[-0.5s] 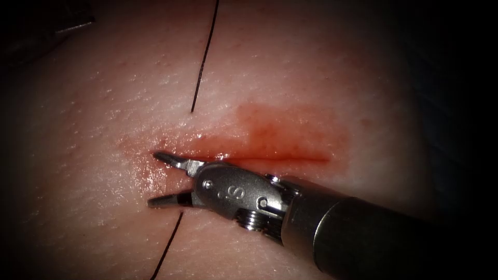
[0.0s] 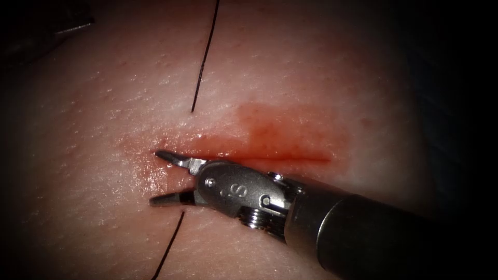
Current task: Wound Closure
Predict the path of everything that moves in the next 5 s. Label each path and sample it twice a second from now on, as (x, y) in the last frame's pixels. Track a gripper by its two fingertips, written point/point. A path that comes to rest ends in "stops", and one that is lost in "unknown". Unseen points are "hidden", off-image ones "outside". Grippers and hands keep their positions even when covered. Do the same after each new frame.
black suture thread: (189, 140) (189, 140) (189, 140) (189, 140) (189, 140) (189, 140) (170, 152) (174, 152) (191, 142) stops
right gripper: (156, 153)/(150, 202) (175, 158)/(172, 209) (195, 163)/(194, 216) (208, 173)/(210, 227) (184, 189)/(191, 240) (163, 184)/(170, 234) (166, 207)/(167, 213) (173, 220)/(174, 226) outside outside outside

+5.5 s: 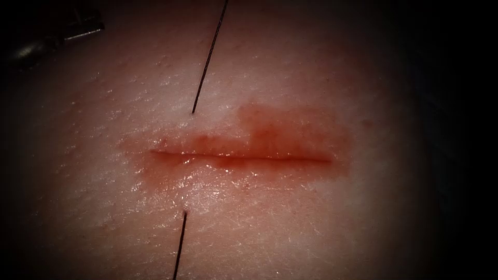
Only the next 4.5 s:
black suture thread: (195, 140) (197, 140) (197, 140) (197, 140) (196, 140) (190, 143) (189, 152) (188, 161) (186, 169) (185, 176)
right gripper: outside (162, 279)/(179, 279) (196, 225)/(214, 264) (196, 182)/(207, 232) (169, 193)/(177, 233) (165, 215)/(167, 223) outside outside outside outside

